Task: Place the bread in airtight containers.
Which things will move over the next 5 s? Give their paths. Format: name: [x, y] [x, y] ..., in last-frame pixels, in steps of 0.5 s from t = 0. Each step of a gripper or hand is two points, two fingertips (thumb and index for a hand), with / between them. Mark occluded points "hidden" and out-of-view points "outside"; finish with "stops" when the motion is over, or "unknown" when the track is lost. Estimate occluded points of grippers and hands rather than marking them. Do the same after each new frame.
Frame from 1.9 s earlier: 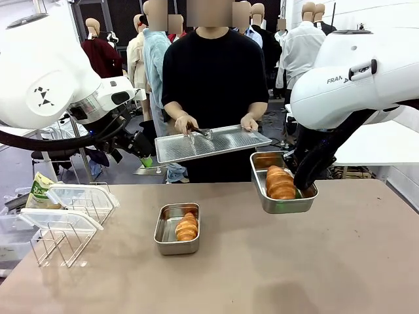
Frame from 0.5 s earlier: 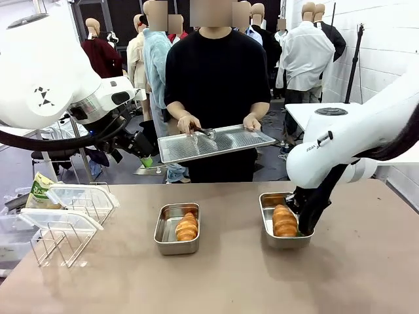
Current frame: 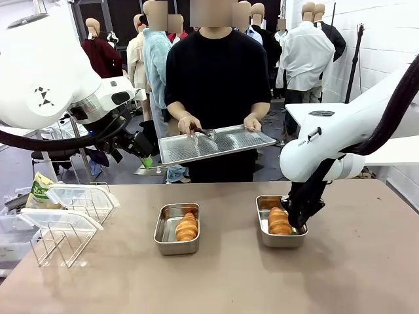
flat metal tray: [214, 144] [215, 145] [216, 145] [217, 144] [217, 144] [219, 144] [239, 140] [291, 131] [334, 130] [341, 131] [343, 132]
metal tongs: [203, 132] [204, 132] [205, 132] [205, 132] [206, 132] [208, 132] [224, 130] [275, 124] [324, 126] [334, 133] hidden
hand on the left: [200, 128]/[189, 136] [201, 128]/[190, 136] [202, 128]/[191, 136] [202, 128]/[191, 136] [203, 128]/[192, 136] [205, 128]/[194, 136] [219, 126]/[210, 135] [264, 123]/[260, 131] [314, 127]/[309, 136] [326, 136]/[322, 144] [322, 141]/[317, 148]
hand on the right: [252, 130]/[257, 133] [253, 130]/[258, 133] [253, 130]/[259, 133] [254, 130]/[259, 133] [255, 130]/[260, 133] [256, 129]/[261, 132] [266, 123]/[272, 127] [289, 114]/[292, 116] [313, 116]/[313, 119] [323, 124]/[319, 127] [319, 126]/[317, 127]
robot's right gripper: [297, 224]/[295, 224] [298, 226]/[295, 225] [304, 221]/[286, 220] [311, 219]/[283, 218] [312, 219]/[283, 218] [312, 219]/[283, 218] [318, 208]/[288, 208] [335, 181]/[303, 185] [341, 169]/[311, 175] stops

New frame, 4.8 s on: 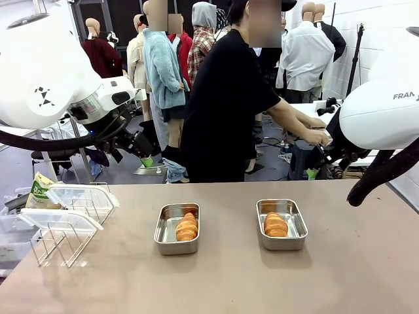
hand on the left: [329, 139]/[325, 146] [310, 145]/[305, 152] [225, 174]/[219, 182] [187, 176]/[181, 183] [173, 179]/[167, 184] [178, 179]/[173, 184] stops
hand on the right: [325, 126]/[321, 129] [309, 127]/[312, 125] [270, 156]/[276, 158] [259, 170]/[264, 172] [253, 176]/[258, 179] [249, 178]/[255, 181] [252, 178]/[257, 181] stops
robot's left gripper: [149, 164]/[122, 159] [118, 165]/[99, 152] [34, 188]/[38, 166] [19, 178]/[38, 151] [18, 179]/[38, 152] [18, 179]/[38, 152] [27, 176]/[44, 148] [40, 202]/[60, 174] [35, 218]/[59, 192] [39, 224]/[62, 199] [42, 231]/[63, 206]

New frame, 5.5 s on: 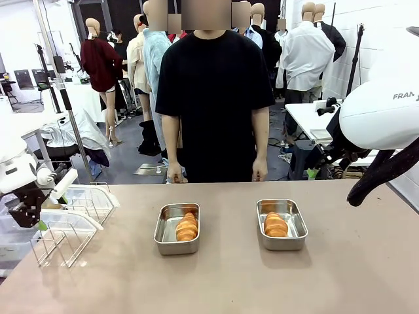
clear plastic lid: [61, 222] [61, 222] [61, 221] [61, 220] [61, 220] [44, 196] [53, 166] [90, 127] [141, 115] [178, 114] [181, 113]
robot's left gripper: [43, 229]/[63, 205] [49, 224]/[61, 210] [54, 219]/[56, 216] [54, 218]/[56, 216] [54, 217]/[56, 214] [27, 192]/[30, 190] [25, 171]/[28, 168] [68, 127]/[70, 123] [134, 112]/[136, 109] [168, 112]/[170, 109] [170, 108]/[172, 105]

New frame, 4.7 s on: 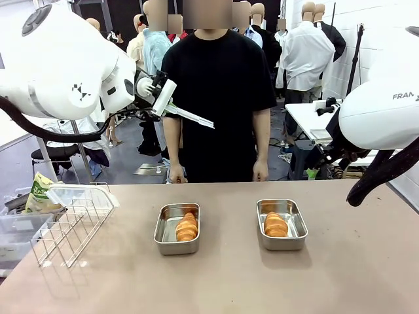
hand on the left: [183, 180]/[177, 184] [183, 180]/[177, 184] [183, 180]/[177, 184] [183, 180]/[177, 184] [183, 180]/[177, 184] [165, 119]/[160, 129] [163, 105]/[158, 116] stops
hand on the right: [255, 179]/[261, 182] [255, 179]/[261, 182] [255, 179]/[261, 182] [255, 179]/[261, 182] [255, 179]/[261, 182] [222, 119]/[219, 142] [209, 114]/[203, 127] [206, 118]/[200, 124] stops

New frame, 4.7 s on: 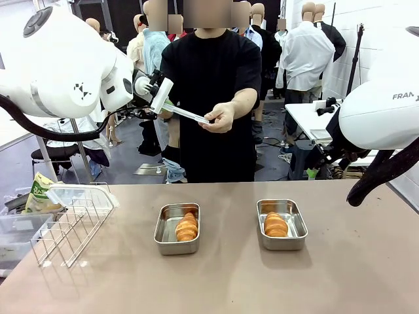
clear plastic lid: [181, 112] [182, 112] [183, 113] [185, 114] [187, 117] [187, 140] [179, 205] [178, 221] stops
hand on the left: [164, 104]/[159, 114] [165, 104]/[159, 115] [165, 105]/[160, 115] [166, 105]/[160, 116] [167, 108]/[161, 119] [166, 133]/[156, 144] [160, 198]/[147, 205] [161, 213]/[149, 220] [164, 216]/[155, 222] [167, 206]/[162, 215] [170, 195]/[170, 208]
hand on the right: [206, 117]/[200, 124] [207, 118]/[201, 124] [208, 118]/[201, 124] [210, 119]/[203, 124] [211, 120]/[205, 126] [209, 133]/[208, 149] [198, 200]/[209, 216] [196, 216]/[208, 230] [197, 218]/[206, 230] [187, 219]/[194, 235] [176, 220]/[181, 240]
robot's left gripper: [169, 109]/[170, 107] [168, 113]/[174, 104] [165, 116]/[179, 96] [164, 117]/[180, 91] [163, 117]/[180, 91] [163, 117]/[180, 91] [163, 117]/[180, 91] [163, 117]/[180, 91] [149, 123]/[167, 98] [73, 145]/[99, 122] [46, 162]/[74, 143]

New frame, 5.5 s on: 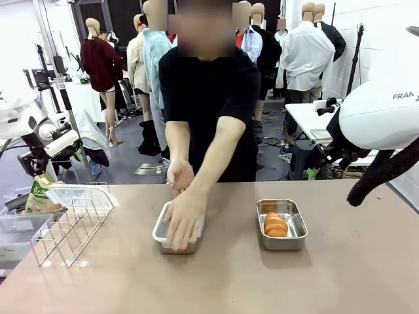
clear plastic lid: [83, 198] [83, 198] [83, 198] [83, 198] [83, 198] [83, 198] [83, 198] [83, 197] [83, 197] [81, 193] [72, 183]
hand on the left: [172, 185]/[178, 200] [172, 184]/[173, 195] [172, 182]/[169, 189] [172, 181]/[164, 184] [172, 180]/[165, 183] [173, 179]/[167, 183] [175, 179]/[169, 183] stops
hand on the right: [166, 220]/[169, 245] [193, 206]/[197, 223] [220, 191]/[225, 202] [247, 177]/[253, 181] [251, 177]/[257, 181] [254, 177]/[261, 181] stops
robot's left gripper: [51, 180]/[78, 161] [50, 176]/[77, 157] [52, 176]/[78, 158] [52, 176]/[78, 158] [56, 188]/[82, 171] [63, 199]/[86, 182] [67, 202]/[86, 185] [72, 201]/[85, 189] [78, 197]/[81, 194] [79, 195]/[80, 194] [74, 187]/[75, 186]

